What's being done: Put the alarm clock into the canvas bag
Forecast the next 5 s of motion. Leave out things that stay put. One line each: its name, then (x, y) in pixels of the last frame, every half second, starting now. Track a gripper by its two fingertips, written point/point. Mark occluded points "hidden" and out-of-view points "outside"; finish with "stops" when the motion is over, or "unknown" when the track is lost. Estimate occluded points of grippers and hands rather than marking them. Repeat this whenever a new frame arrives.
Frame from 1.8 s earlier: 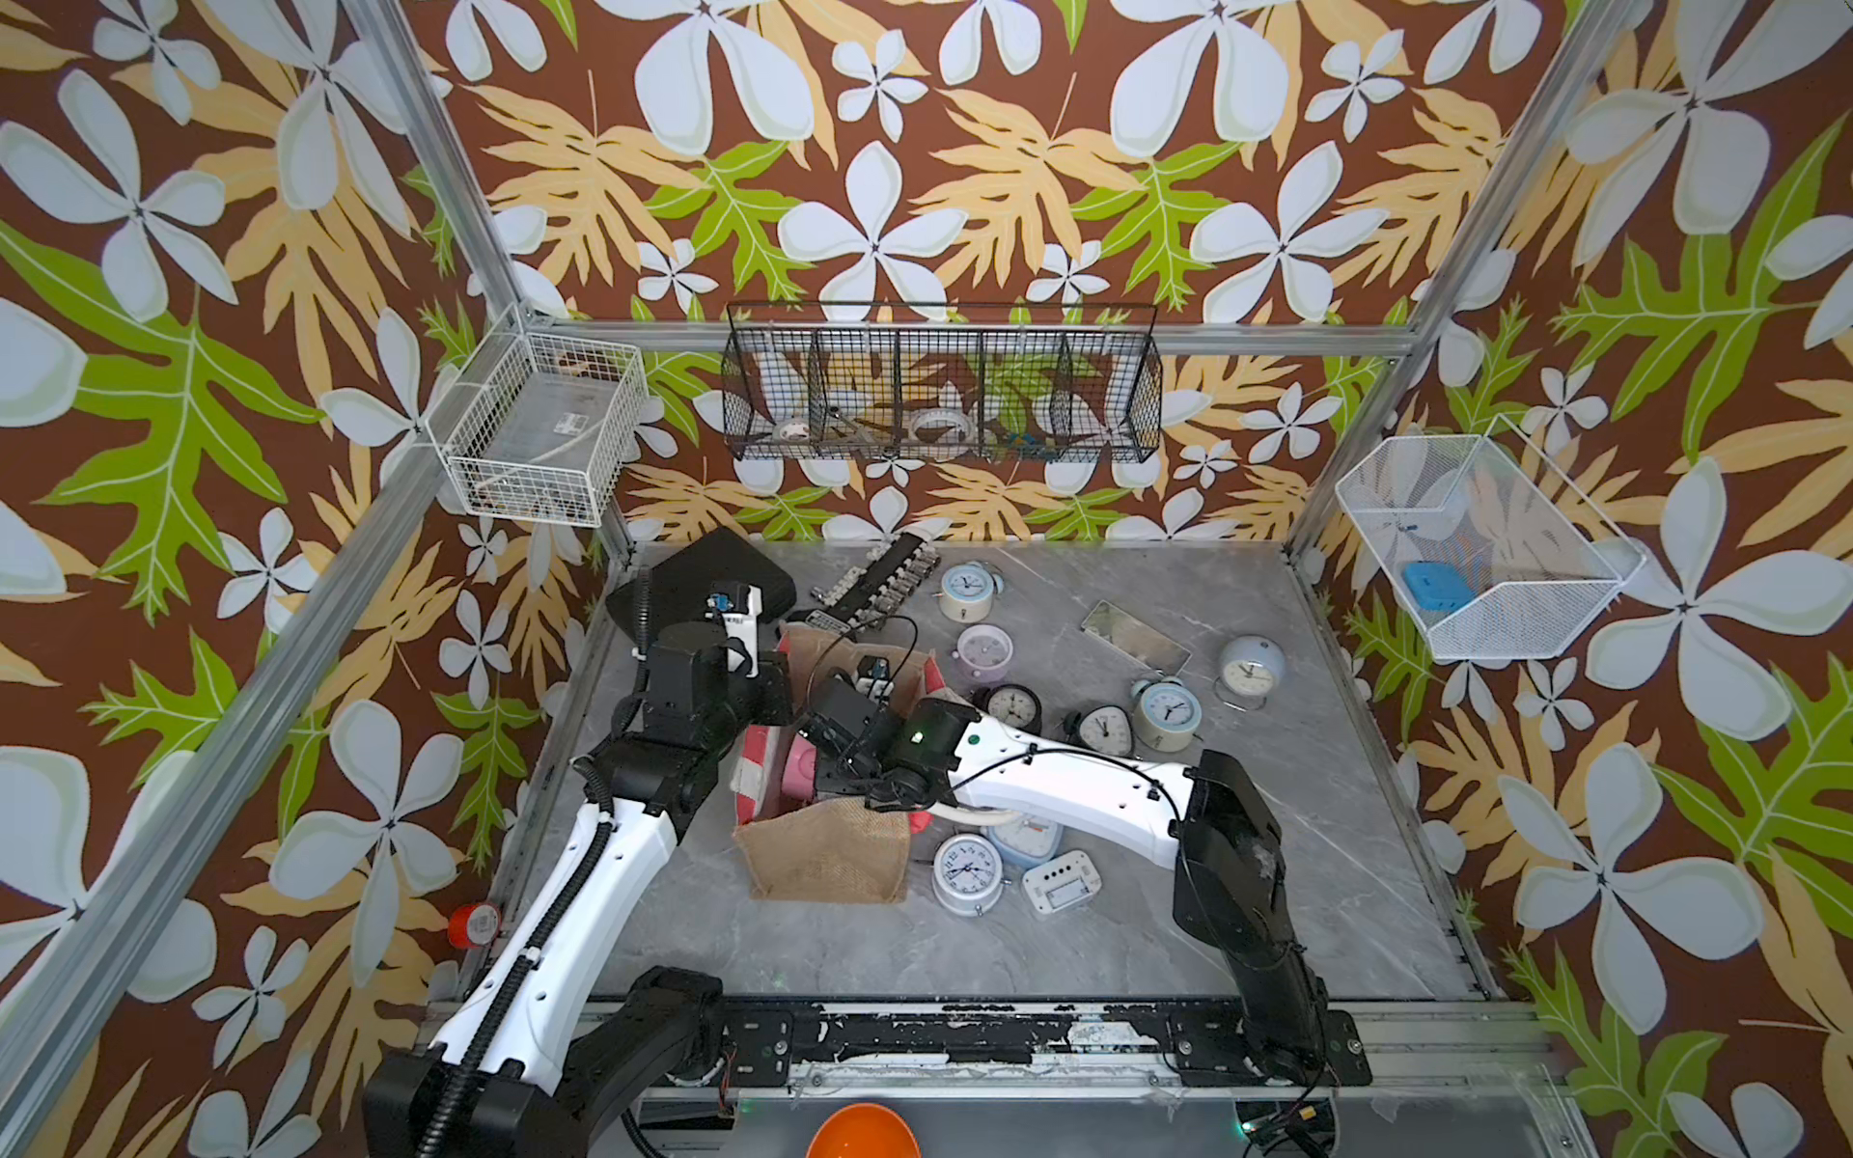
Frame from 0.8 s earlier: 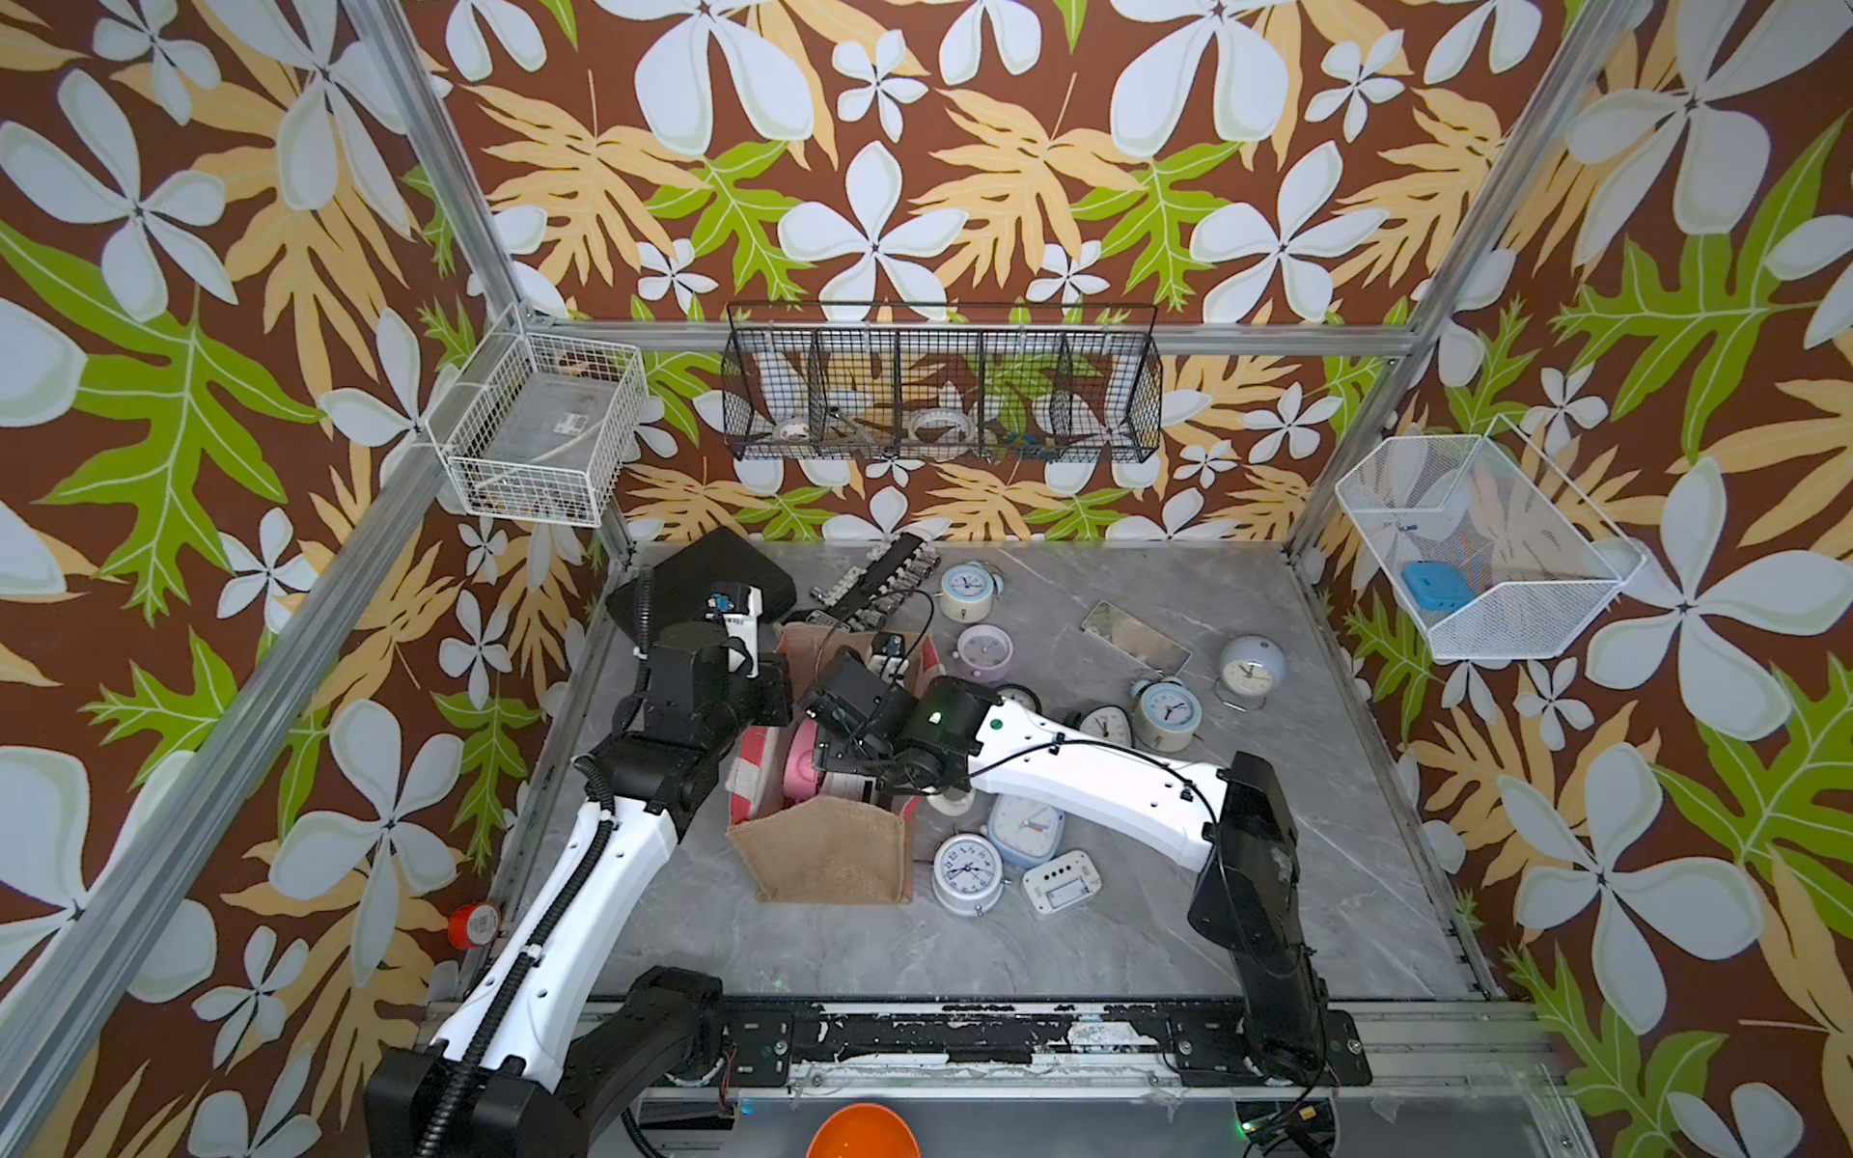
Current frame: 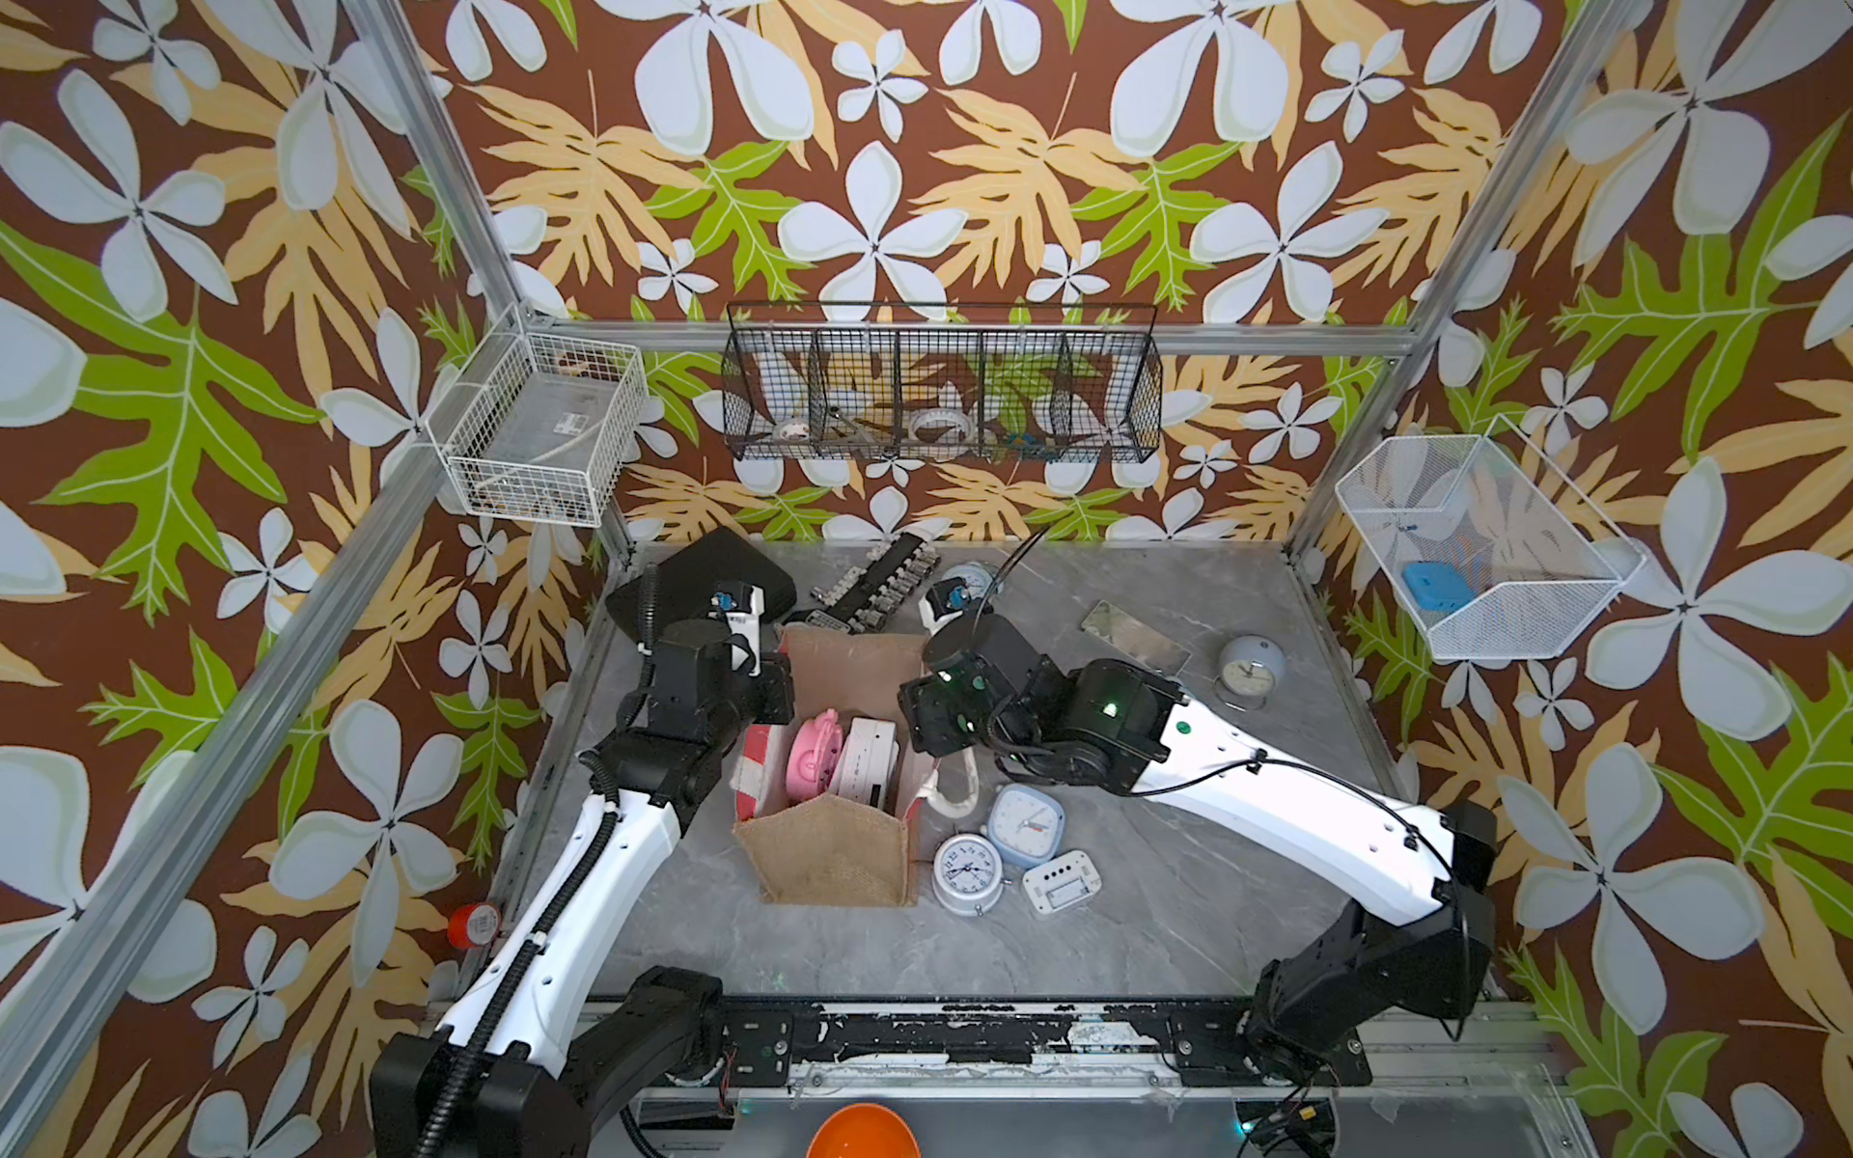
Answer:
robot's right gripper: (901, 699)/(957, 680) (986, 783)/(1037, 764) (970, 874)/(1027, 848) (938, 887)/(1007, 852) (929, 890)/(997, 856) (932, 893)/(994, 861) (938, 885)/(990, 859) (956, 846)/(1010, 825) (999, 779)/(1056, 760) (1038, 690)/(1102, 671) (1078, 648)/(1148, 628)

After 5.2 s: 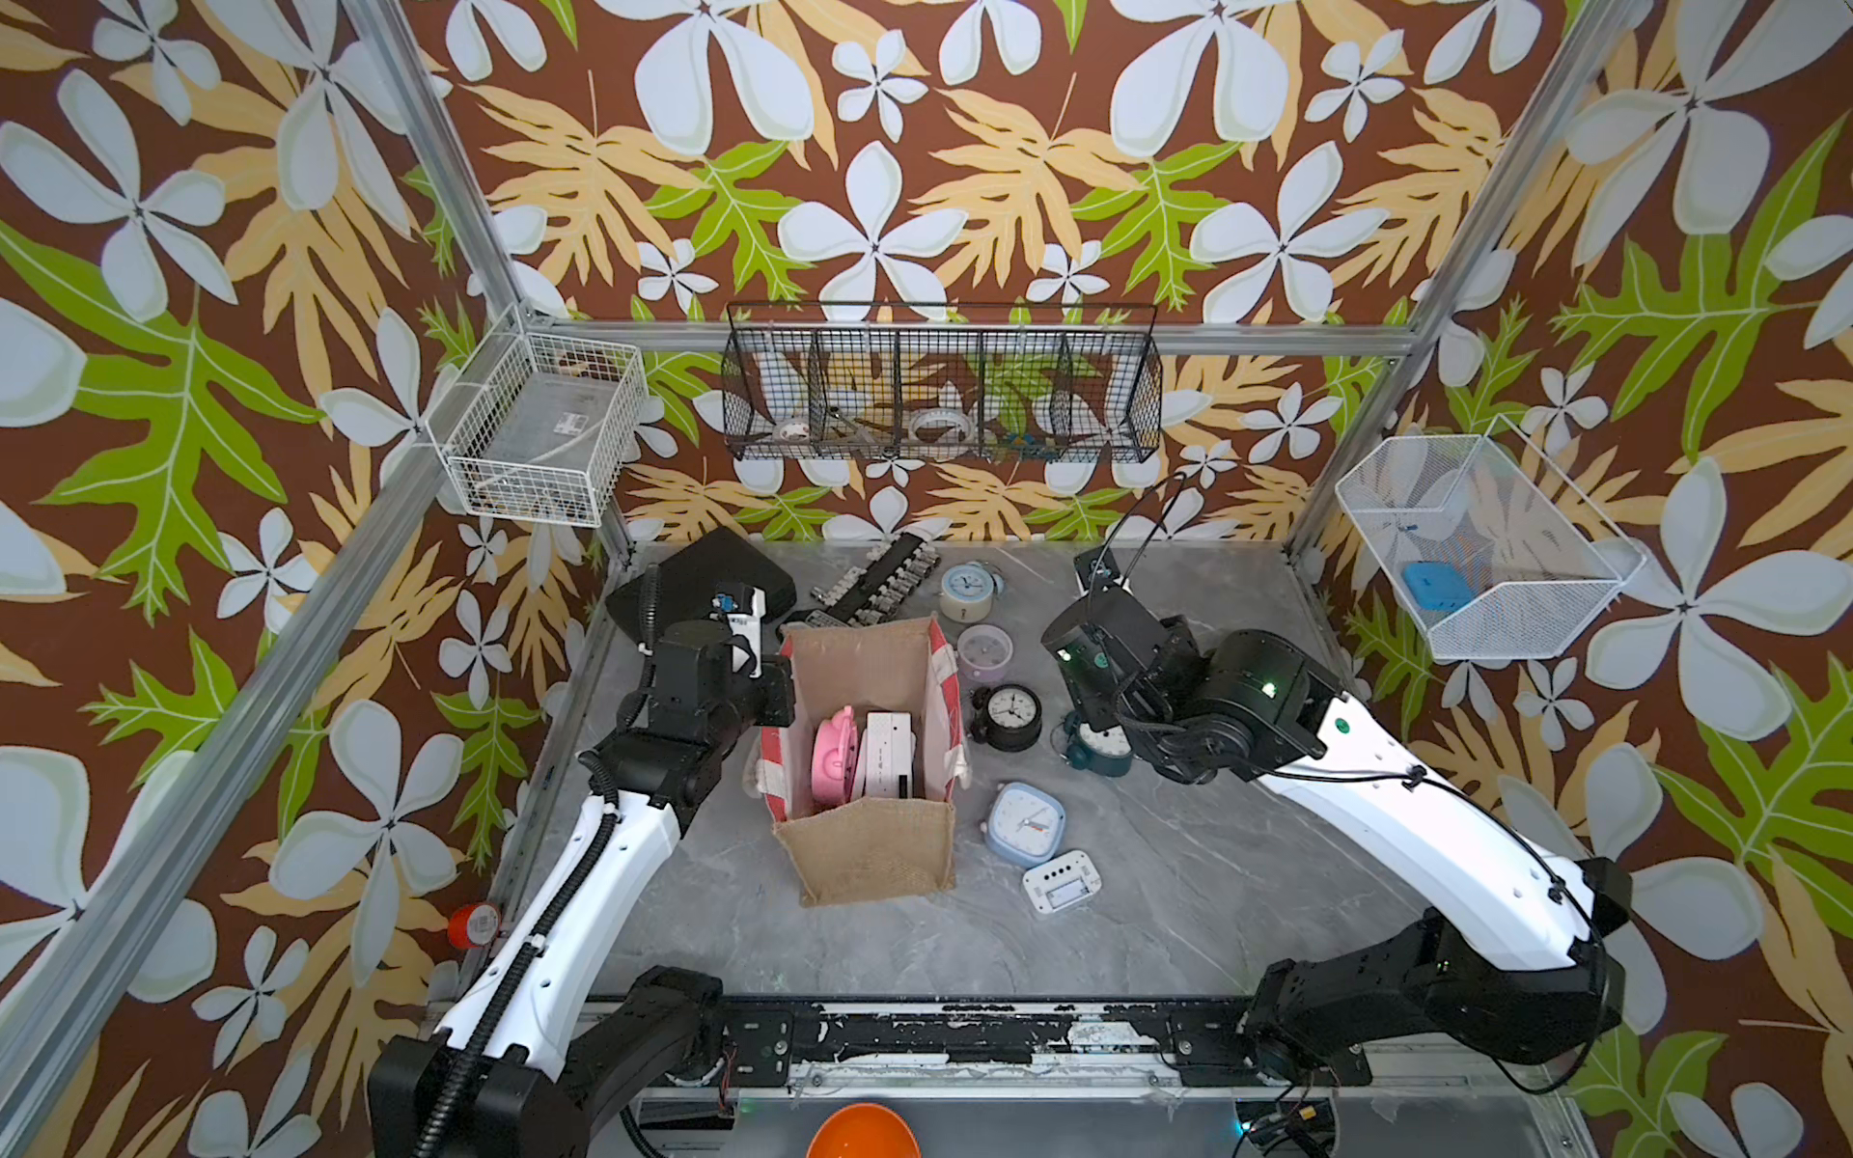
canvas bag with red trim: (863, 767) (860, 767) (857, 767) (853, 767) (843, 777) (834, 789) stops
white round alarm clock: hidden (955, 663) (847, 715) hidden hidden hidden hidden hidden hidden hidden hidden
white rectangular alarm clock: (886, 758) (883, 758) (880, 761) hidden hidden hidden hidden (857, 793) stops
robot's right gripper: (1084, 659)/(1150, 636) (939, 686)/(986, 642) (833, 747)/(858, 691) (843, 822)/(856, 766) (833, 876)/(838, 821) (836, 897)/(841, 833) (822, 889)/(830, 813) (843, 833)/(870, 761) (912, 741)/(965, 700) (1014, 727)/(1074, 707) (1014, 812)/(1073, 765)

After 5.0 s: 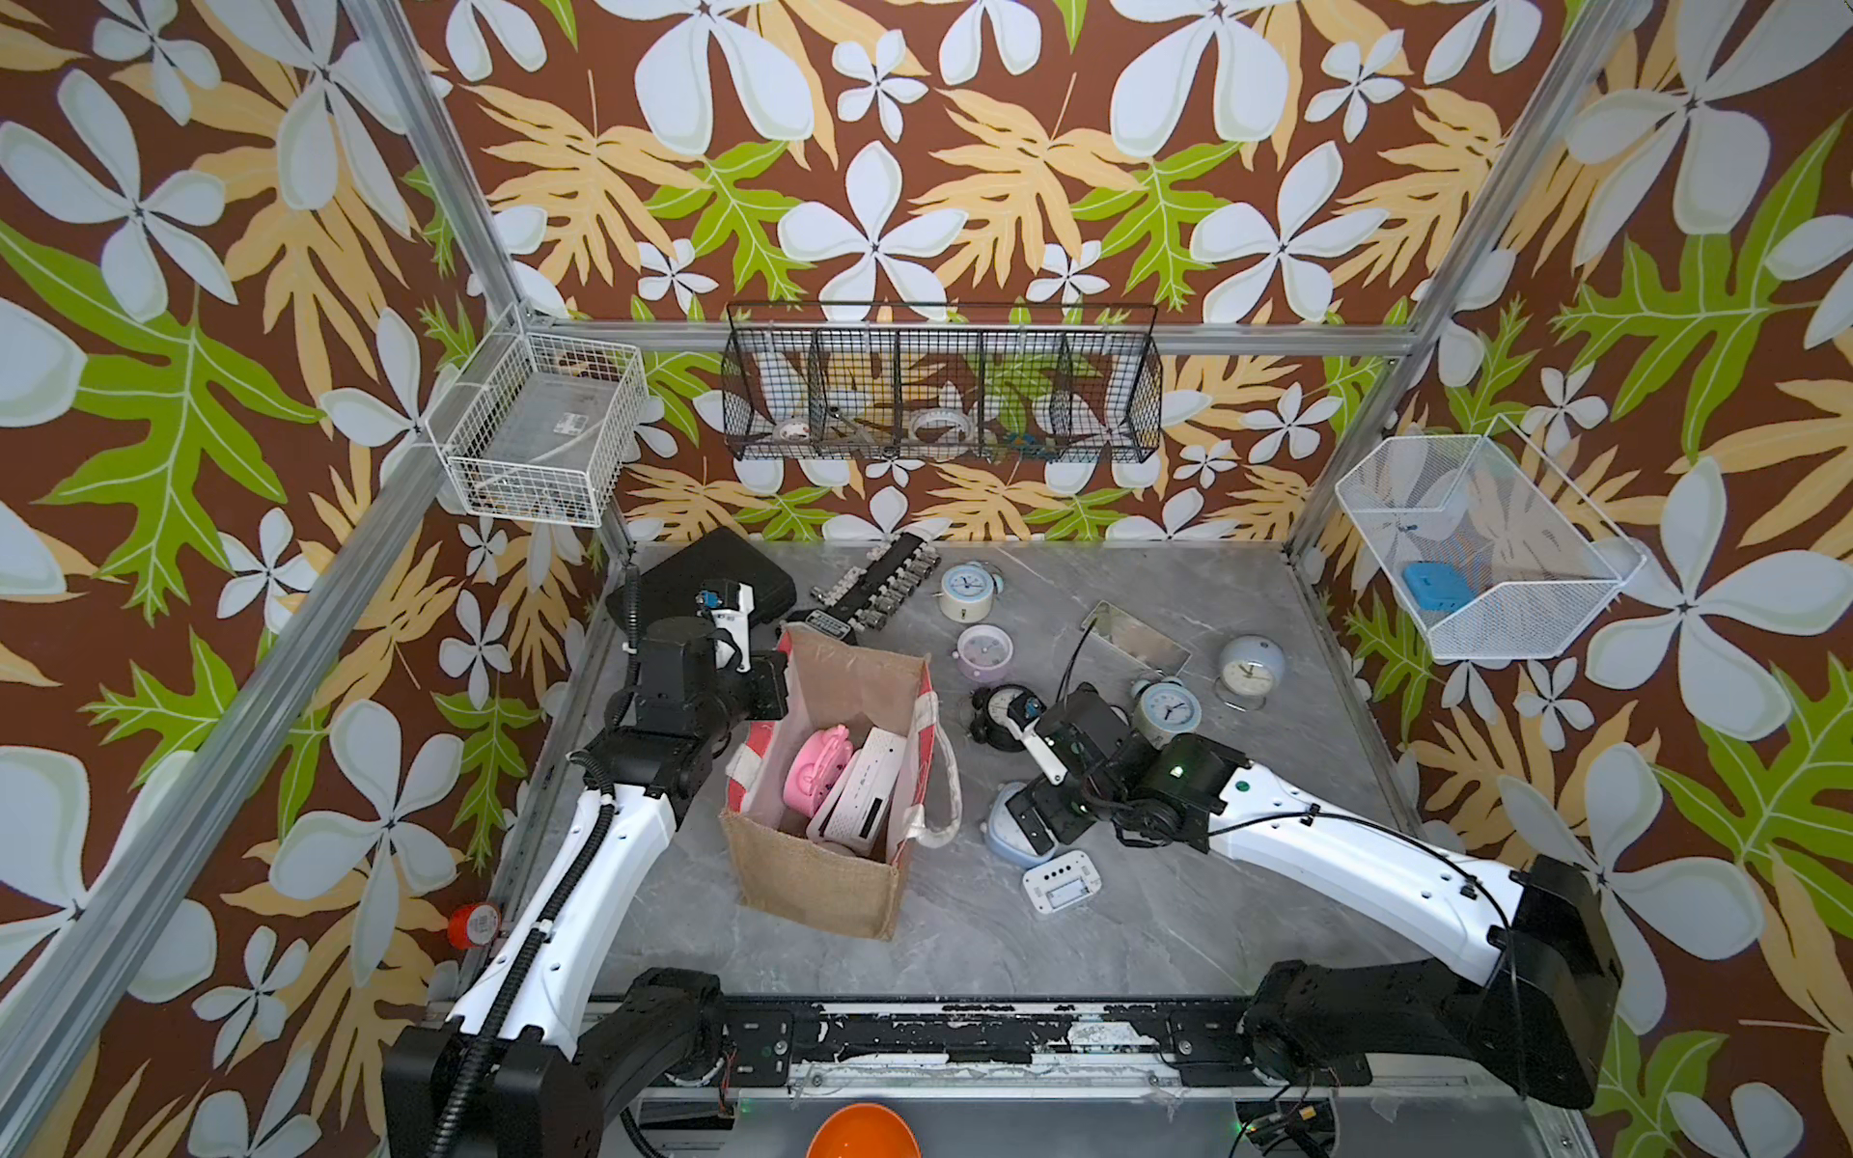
light blue square alarm clock: (1022, 825) (1022, 825) (1022, 825) (1020, 815) (1015, 789) (1011, 763) (963, 712) (858, 723) (828, 779) hidden hidden
robot's right gripper: (1014, 812)/(1073, 765) (1001, 848)/(1047, 792) (1001, 852)/(1043, 795) (1002, 856)/(1043, 801) (1000, 843)/(1039, 795) (996, 794)/(1041, 749) (951, 743)/(1000, 692) (850, 755)/(896, 691) (820, 829)/(855, 764) (847, 883)/(877, 820) (846, 903)/(874, 837)

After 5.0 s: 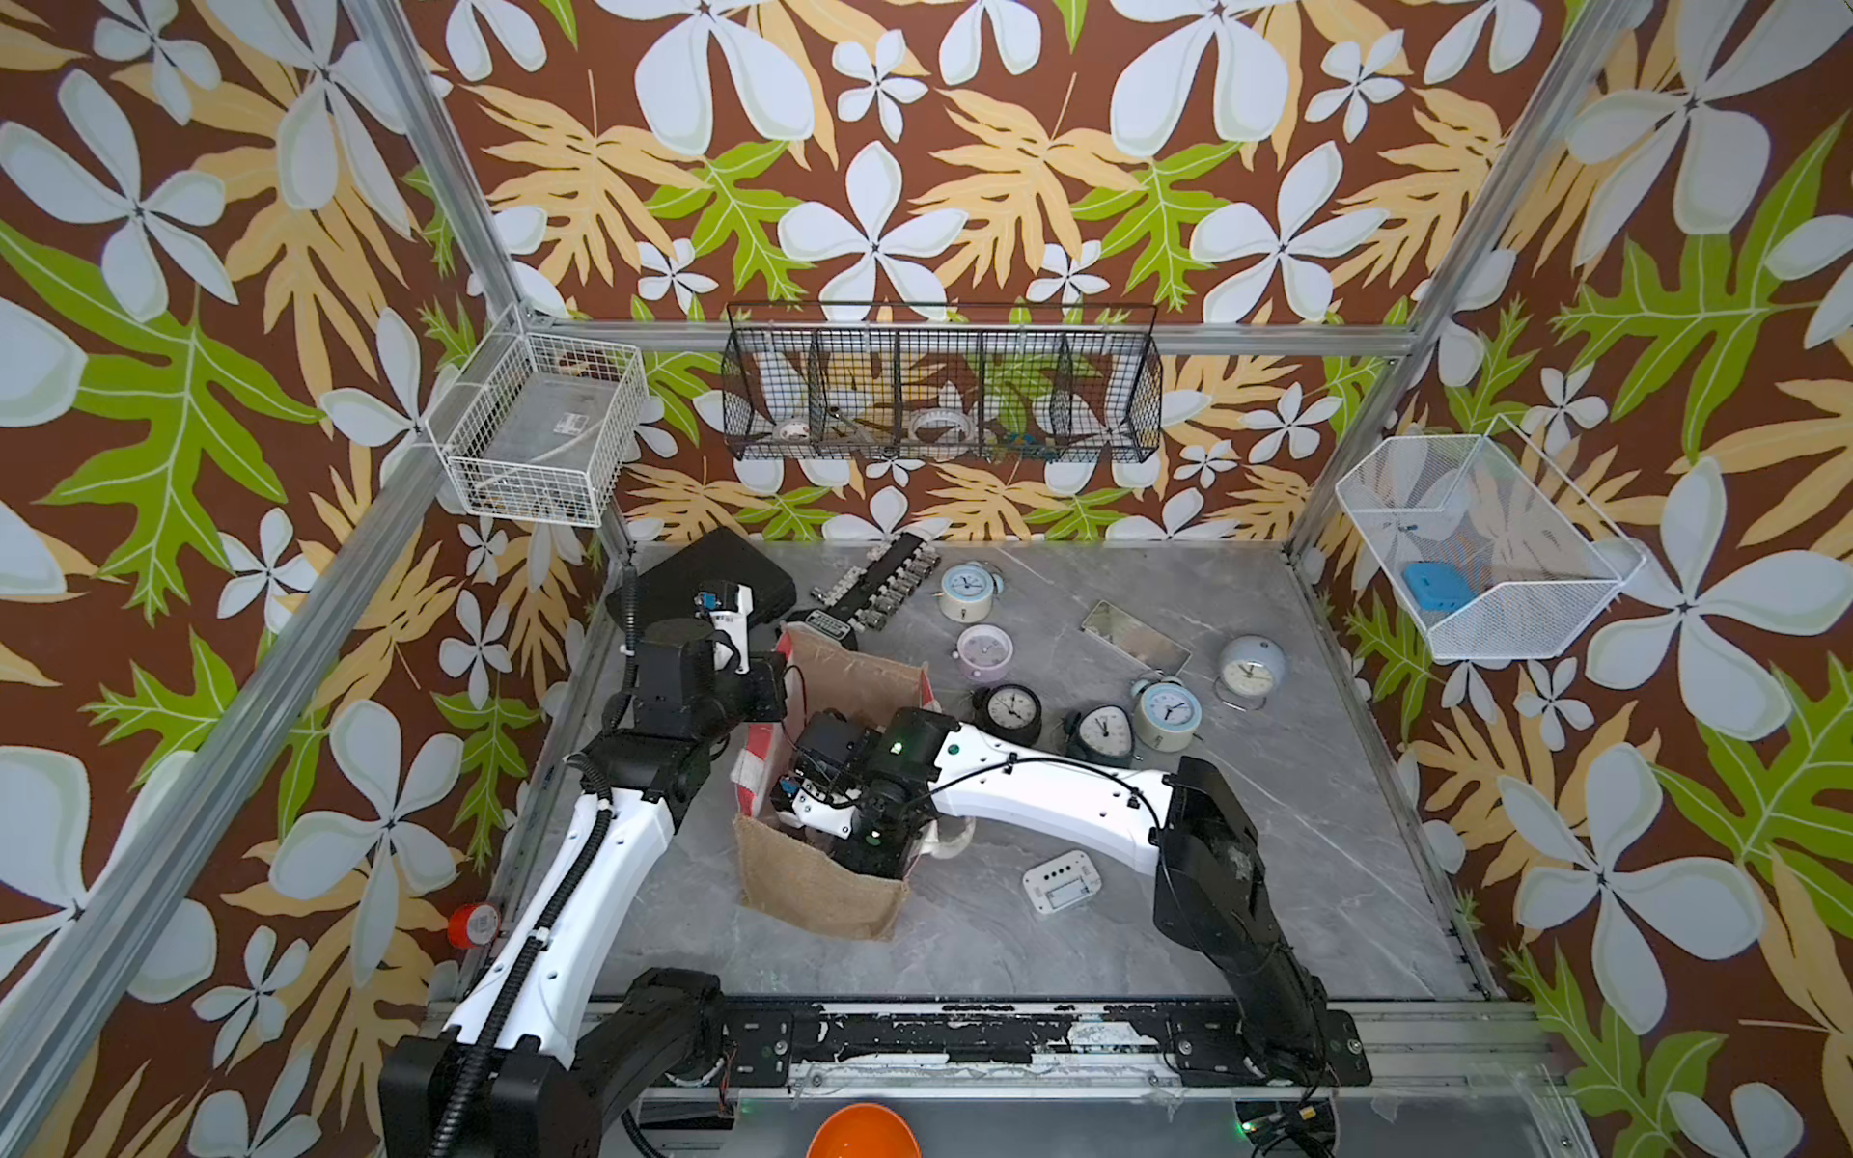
robot's right gripper: (846, 903)/(874, 837) (846, 900)/(877, 825) (843, 867)/(879, 790) (850, 797)/(899, 723) (949, 708)/(1015, 660) (1053, 694)/(1128, 681) (1072, 724)/(1145, 722) (1067, 734)/(1135, 734) (1072, 739)/(1133, 740) (1071, 738)/(1127, 739) (1076, 723)/(1126, 723)

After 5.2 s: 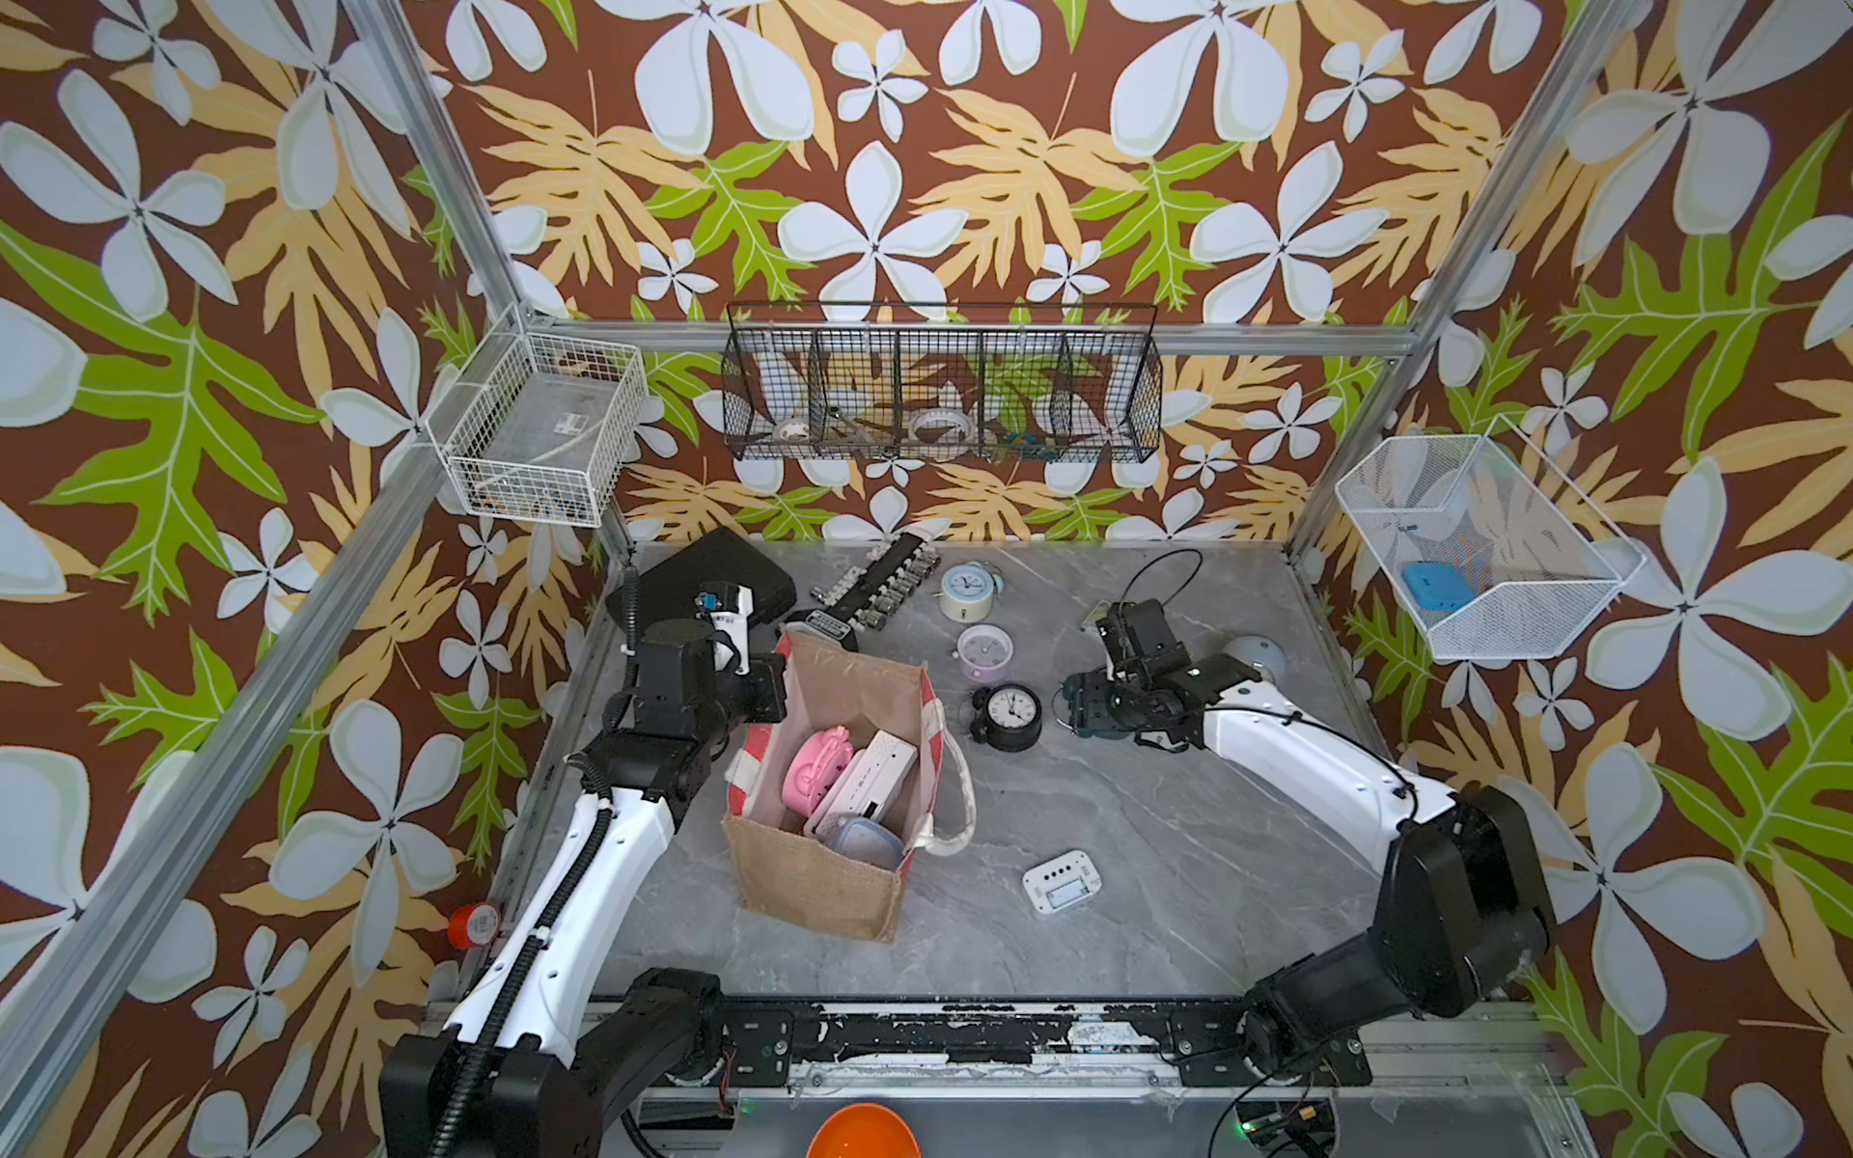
light blue square alarm clock: (860, 840) (860, 840) (860, 840) (861, 840) (875, 839) (884, 827) (895, 820) (912, 825) stops
teal alarm clock: (1097, 703) (1012, 675) (926, 653) (840, 715) hidden hidden (895, 744) stops
robot's right gripper: (1078, 703)/(1128, 703) (1043, 646)/(1094, 642) (911, 666)/(961, 644) (829, 739)/(875, 707) (860, 760)/(902, 728) (869, 749)/(913, 718) (869, 746)/(928, 703) (863, 718)/(925, 677) (889, 663)/(957, 627) (985, 642)/(1054, 622) (1009, 674)/(1073, 664)

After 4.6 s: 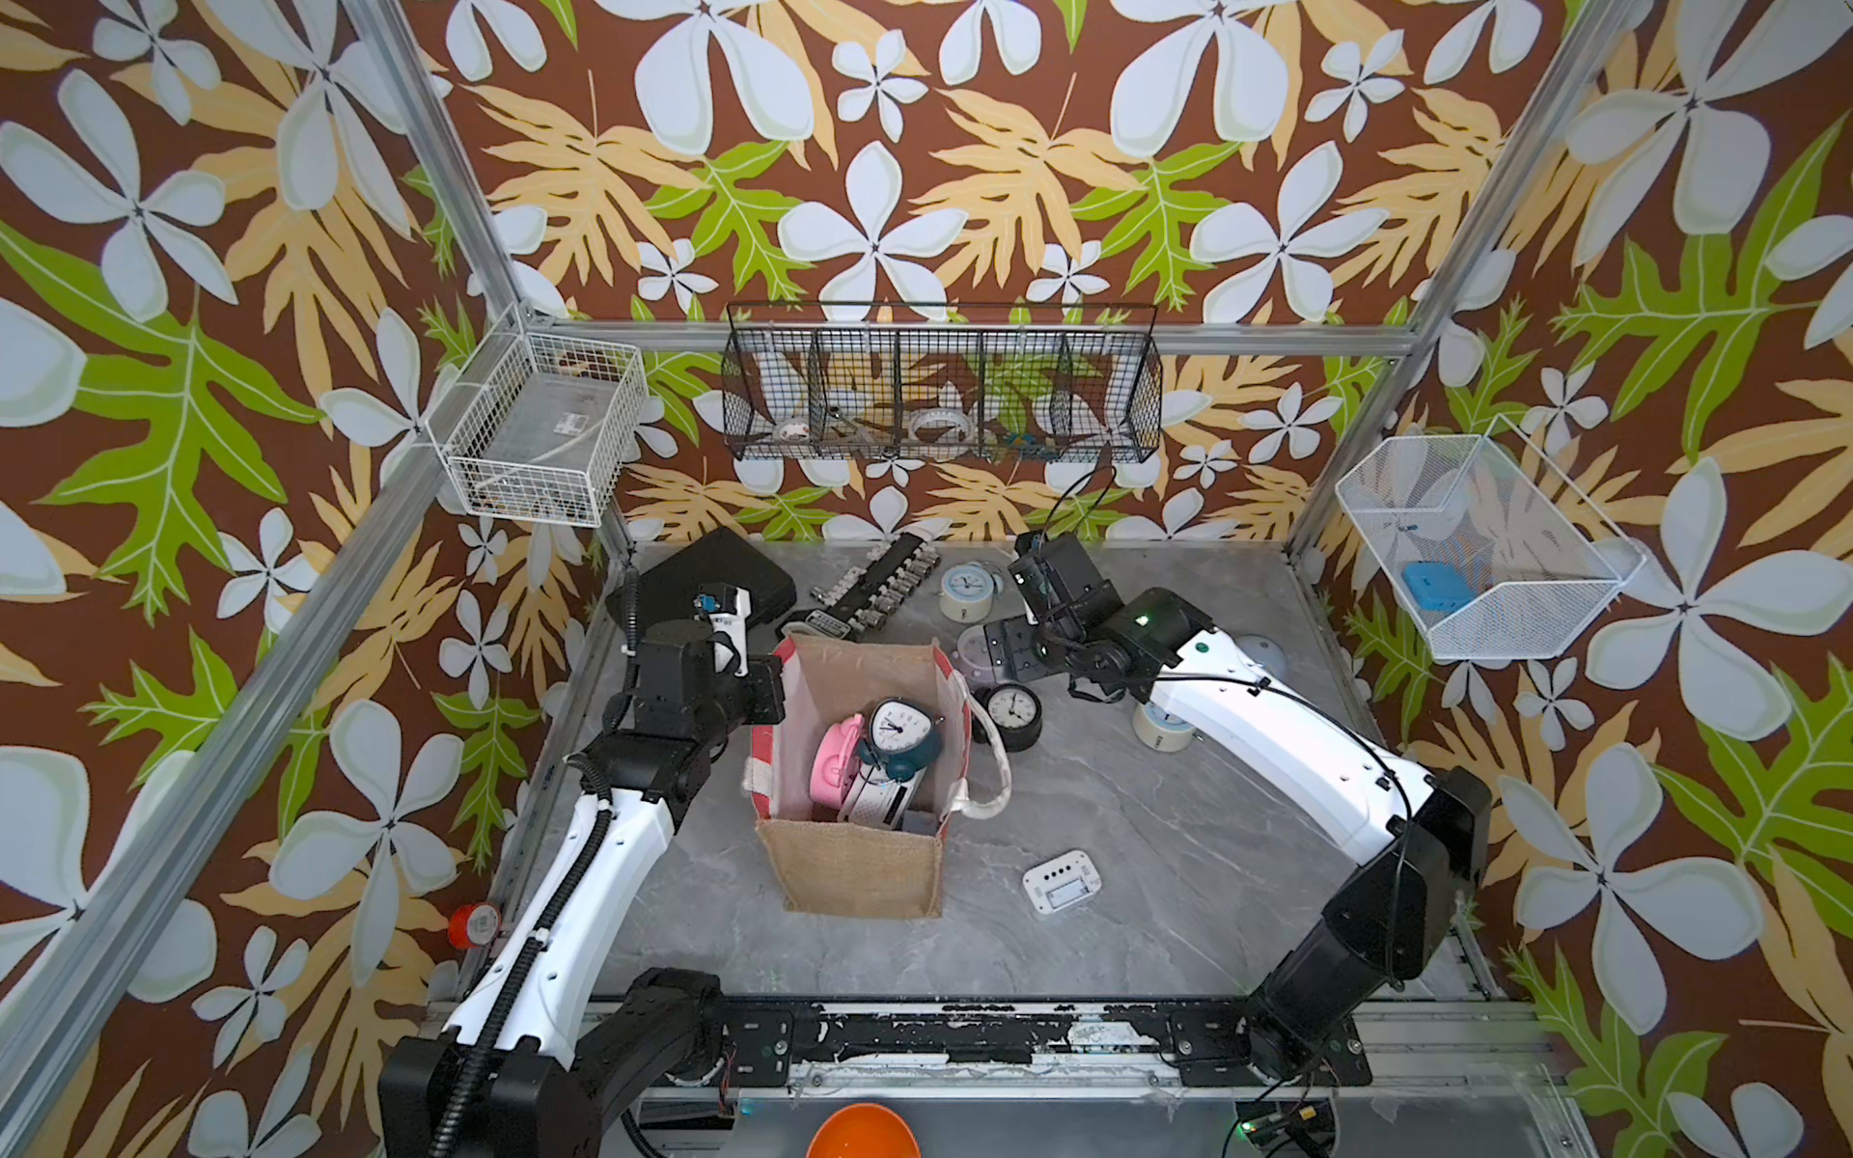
black round alarm clock: (1007, 715) (1007, 715) (1007, 715) (1007, 715) (1007, 715) (1013, 712) (1028, 672) (1034, 628) (953, 622) (901, 667) (850, 712)
robot's right gripper: (996, 646)/(1064, 628) (1003, 683)/(1067, 673) (983, 708)/(1045, 701) (980, 712)/(1039, 709) (982, 712)/(1034, 710) (992, 708)/(1041, 705) (1006, 661)/(1058, 657) (1013, 617)/(1070, 612) (925, 613)/(984, 598) (833, 696)/(887, 669) (818, 724)/(867, 697)

